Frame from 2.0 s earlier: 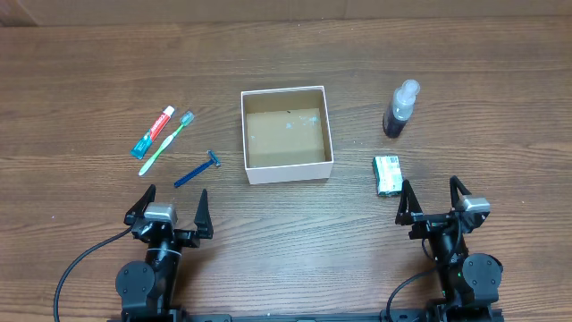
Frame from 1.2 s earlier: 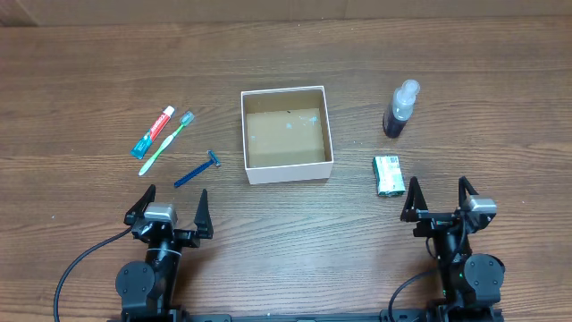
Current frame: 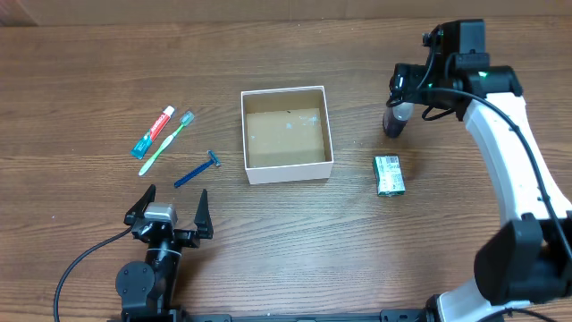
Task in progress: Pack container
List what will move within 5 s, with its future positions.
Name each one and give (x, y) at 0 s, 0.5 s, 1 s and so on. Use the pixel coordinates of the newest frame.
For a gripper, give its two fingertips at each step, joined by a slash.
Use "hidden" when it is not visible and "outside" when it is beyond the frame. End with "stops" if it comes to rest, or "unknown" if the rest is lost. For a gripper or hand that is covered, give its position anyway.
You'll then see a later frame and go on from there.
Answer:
clear bottle with dark liquid: (400, 109) (400, 109) (400, 109) (406, 113) (389, 80) (308, 78) (282, 95) (261, 113) (257, 115) hidden hidden
robot's right gripper: (391, 85)/(430, 90) (397, 85)/(424, 89) (401, 86)/(418, 88) (403, 88)/(415, 90) (404, 44)/(416, 46) (311, 47)/(323, 49) (279, 69)/(286, 70) (268, 82)/(275, 84) (264, 81)/(271, 82) (258, 81)/(266, 82) (243, 90)/(250, 90)

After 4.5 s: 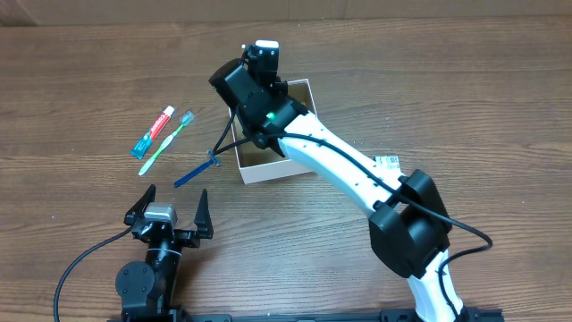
robot's right gripper: (257, 82)/(265, 83) (242, 89)/(250, 89) (232, 89)/(258, 88) (239, 78)/(276, 75) (265, 108)/(293, 108) (263, 123)/(289, 123) (258, 127)/(279, 127) (254, 126)/(279, 127) (277, 140)/(303, 138) (286, 144)/(309, 149) (295, 137)/(317, 146)

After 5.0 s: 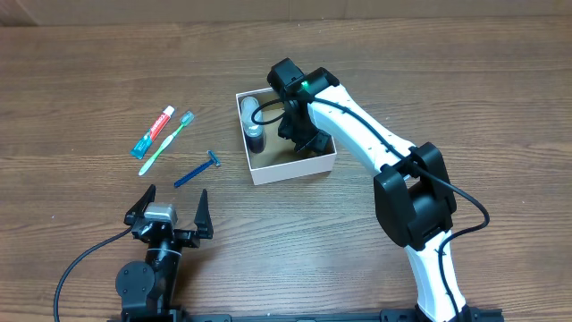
robot's right gripper: (295, 137)/(317, 146) (291, 132)/(318, 131) (330, 119)/(360, 116) (327, 147)/(354, 142) (330, 150)/(343, 149) (332, 151)/(333, 151) (318, 155)/(328, 155) (312, 135)/(340, 135) (360, 129)/(400, 133) (368, 170)/(406, 173) (367, 179)/(402, 182)

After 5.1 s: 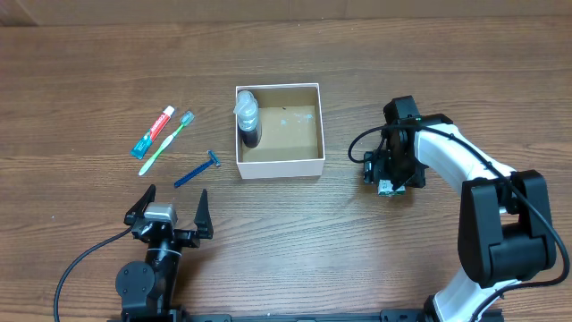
green and white soap packet: (388, 175) (387, 172) (363, 143) (305, 93) (296, 108) (290, 118) (290, 122) stops
robot's left gripper: (156, 187)/(204, 191) (156, 187)/(204, 191) (156, 187)/(204, 191) (156, 187)/(204, 191) (156, 187)/(204, 191) (156, 187)/(204, 191) (156, 187)/(204, 191) (156, 187)/(204, 191) (155, 187)/(203, 191) (149, 183)/(201, 190) (125, 147)/(181, 147)
robot's right gripper: (368, 180)/(402, 182) (378, 178)/(396, 179) (366, 128)/(385, 130) (287, 100)/(308, 98) (284, 113)/(303, 112) (282, 118)/(302, 117) (281, 119)/(303, 118) (332, 57)/(378, 63) (487, 64)/(531, 100) (493, 64)/(536, 102) (493, 65)/(536, 102)

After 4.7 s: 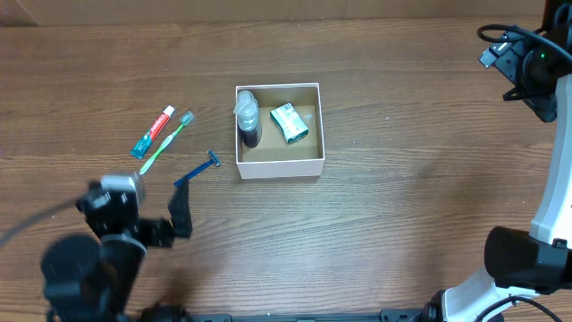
blue razor: (198, 169) (198, 169) (198, 169) (198, 169) (198, 169) (198, 170) (198, 173) (198, 172) (197, 171) (191, 160) (173, 84)
robot's left gripper: (125, 175)/(184, 179) (141, 144)/(190, 145) (172, 153)/(206, 164) (178, 142)/(208, 158) (199, 142)/(220, 166) (191, 140)/(217, 159) (185, 151)/(210, 168) (193, 159)/(200, 164) (198, 163)/(200, 163) (193, 153)/(194, 153) (159, 63)/(161, 63)

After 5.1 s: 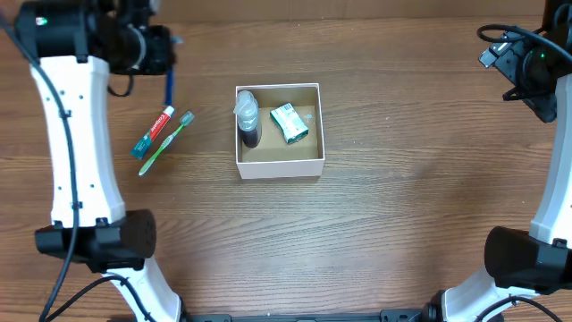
blue razor: (170, 69) (289, 76) hidden hidden (295, 148) stops
green toothbrush: (166, 143) hidden (166, 143) (166, 143) (166, 143) (166, 143) (166, 143) (167, 143) (168, 144) (174, 150) (176, 152)
robot's left gripper: (176, 61)/(177, 61) (283, 97)/(284, 98) (304, 127)/(304, 128) (298, 141)/(298, 145) (297, 89)/(304, 116) (150, 44)/(192, 61) (136, 132)/(173, 136) (158, 138)/(190, 150) (169, 139)/(190, 148) (180, 146)/(181, 146) (180, 147)/(182, 148)

